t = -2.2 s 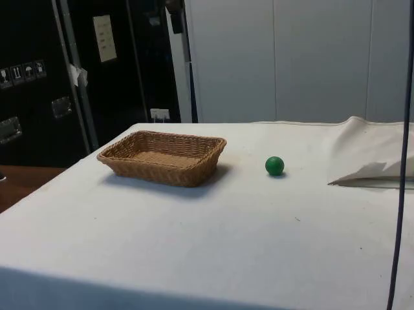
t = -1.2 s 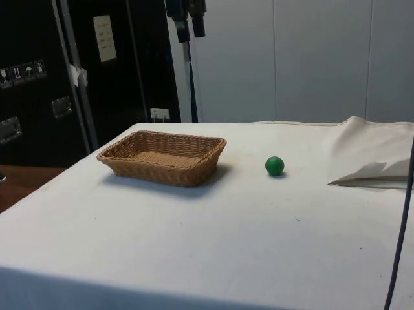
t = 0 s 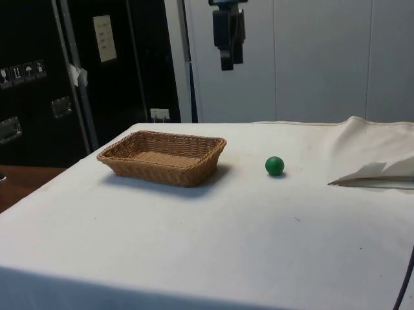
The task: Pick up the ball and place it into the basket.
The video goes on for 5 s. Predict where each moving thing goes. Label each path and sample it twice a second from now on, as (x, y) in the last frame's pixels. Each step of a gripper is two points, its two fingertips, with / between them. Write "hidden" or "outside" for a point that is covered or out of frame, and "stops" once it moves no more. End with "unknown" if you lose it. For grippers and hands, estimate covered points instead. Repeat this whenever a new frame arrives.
black robot gripper: (227, 68)/(237, 61) (242, 85)/(251, 77) (256, 102)/(264, 94) (266, 120)/(273, 112) (272, 136)/(278, 125) (274, 148)/(280, 135) (273, 154)/(280, 139) (272, 159)/(279, 142) (271, 164)/(278, 146) (271, 168)/(278, 151) (271, 170)/(277, 155)

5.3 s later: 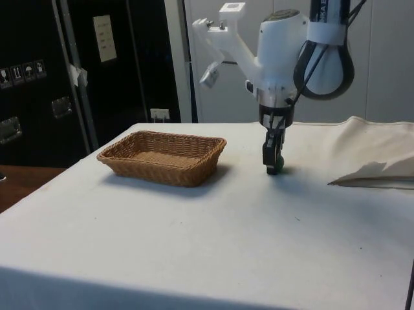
green ball: (275, 163) (266, 150) (252, 135) (236, 121) (221, 108) (204, 105) (185, 110) (168, 118) (154, 131) (152, 143) (173, 153)
black robot gripper: (272, 171)/(277, 158) (262, 158)/(268, 144) (247, 144)/(254, 130) (232, 130)/(239, 116) (217, 116)/(224, 104) (199, 114)/(207, 101) (180, 118)/(188, 105) (162, 127)/(171, 114) (149, 139)/(158, 127) (147, 151)/(156, 138) (144, 152)/(159, 138)

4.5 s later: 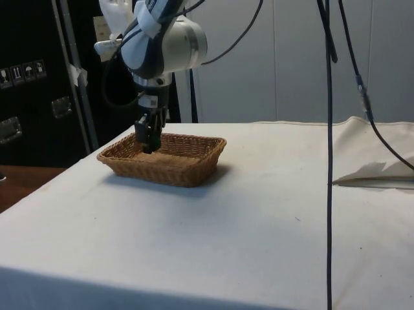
green ball: (152, 143) (173, 153) (197, 153) stops
black robot gripper: (147, 151)/(156, 138) (144, 152)/(159, 138) (143, 145)/(159, 132) (148, 127)/(164, 116) (159, 120)/(173, 109) (170, 112)/(183, 103) (179, 111)/(190, 102) (180, 116)/(190, 107) (184, 114)/(195, 105) (188, 111)/(199, 102) (191, 104)/(202, 94)

